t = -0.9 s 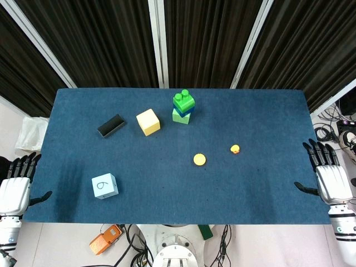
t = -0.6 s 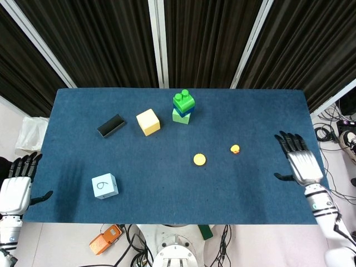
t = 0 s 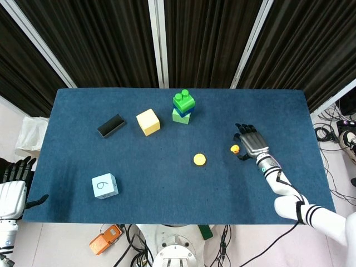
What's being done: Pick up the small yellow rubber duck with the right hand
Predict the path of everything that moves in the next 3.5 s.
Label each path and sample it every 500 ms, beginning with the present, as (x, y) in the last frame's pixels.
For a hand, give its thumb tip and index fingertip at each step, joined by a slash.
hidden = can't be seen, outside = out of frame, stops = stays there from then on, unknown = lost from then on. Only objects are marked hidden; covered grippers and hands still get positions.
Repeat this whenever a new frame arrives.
small yellow rubber duck: (235, 149) (236, 148) (234, 147) (211, 154) (201, 158) stops
right robot hand: (238, 156)/(234, 139) (235, 153)/(233, 143) (233, 152)/(231, 142) (212, 159)/(207, 149) (202, 164)/(196, 153) (206, 160)/(197, 143) (240, 156)/(235, 130) (285, 158)/(289, 126)

